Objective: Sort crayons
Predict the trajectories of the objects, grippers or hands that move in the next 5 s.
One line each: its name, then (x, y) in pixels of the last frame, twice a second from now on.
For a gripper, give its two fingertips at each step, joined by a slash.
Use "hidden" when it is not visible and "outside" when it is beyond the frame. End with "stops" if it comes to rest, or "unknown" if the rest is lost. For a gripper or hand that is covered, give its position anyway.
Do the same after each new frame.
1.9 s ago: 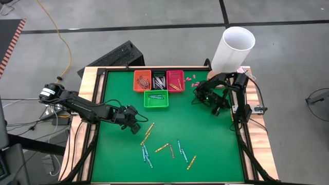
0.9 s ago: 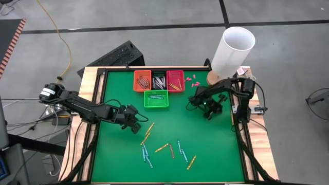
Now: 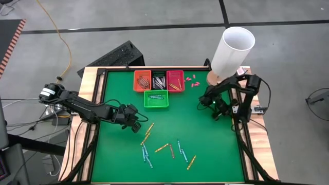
robot's right gripper: (233, 117)/(233, 117) (224, 124)/(224, 124) (228, 124)/(228, 124) (235, 124)/(235, 124) (235, 125)/(235, 125) (227, 125)/(227, 125) (228, 116)/(228, 116) (230, 108)/(230, 108) (231, 115)/(231, 115) (232, 117)/(232, 117) (231, 112)/(231, 112)

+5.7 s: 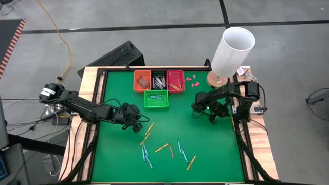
robot's right gripper: (232, 114)/(232, 114) (228, 102)/(228, 102) (231, 111)/(231, 111) (224, 116)/(224, 116) (225, 115)/(225, 115) (225, 113)/(225, 113) (232, 111)/(232, 111) (234, 113)/(234, 113) (232, 117)/(232, 117) (234, 117)/(234, 117) (233, 113)/(233, 113)

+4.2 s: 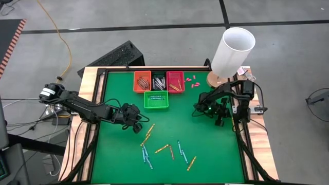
robot's right gripper: (232, 117)/(232, 116) (234, 119)/(234, 119) (234, 113)/(234, 113) (231, 122)/(231, 122) (221, 120)/(221, 120) (227, 113)/(227, 113) (234, 118)/(234, 118) (233, 122)/(233, 122) (229, 120)/(229, 120) (233, 117)/(233, 117) (234, 123)/(234, 123)

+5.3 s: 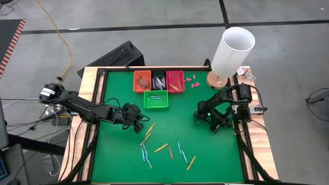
robot's right gripper: (231, 128)/(231, 128) (225, 120)/(225, 120) (229, 116)/(229, 116) (234, 119)/(234, 119) (231, 124)/(231, 124) (223, 120)/(223, 120) (224, 126)/(225, 126) (232, 130)/(235, 130) (230, 131)/(233, 131) (233, 128)/(235, 128) (237, 130)/(237, 130)

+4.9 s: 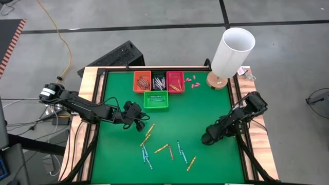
robot's right gripper: (237, 130)/(237, 130) (233, 133)/(233, 133) (231, 127)/(231, 127) (236, 130)/(236, 130) (231, 132)/(231, 132) (232, 130)/(232, 130) (237, 136)/(237, 136) (233, 138)/(233, 138) (232, 132)/(232, 132) (227, 130)/(231, 130) (226, 131)/(230, 131)

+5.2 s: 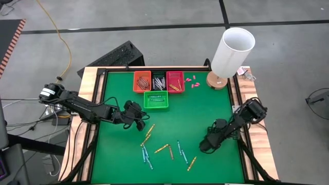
robot's left gripper: (147, 113)/(147, 113) (147, 113)/(147, 113) (147, 117)/(147, 117) (139, 104)/(139, 104) (136, 102)/(136, 102) (135, 101)/(135, 101) (135, 99)/(135, 99) (137, 104)/(137, 104) (141, 117)/(142, 121) (144, 121)/(145, 126) (144, 121)/(145, 127)
robot's right gripper: (226, 131)/(228, 132) (216, 128)/(216, 128) (191, 112)/(191, 112) (178, 87)/(178, 87) (175, 78)/(175, 78) (174, 84)/(178, 81) (170, 114)/(173, 110) (171, 148)/(174, 144) (185, 150)/(189, 146) (186, 158)/(189, 154) (184, 158)/(188, 154)

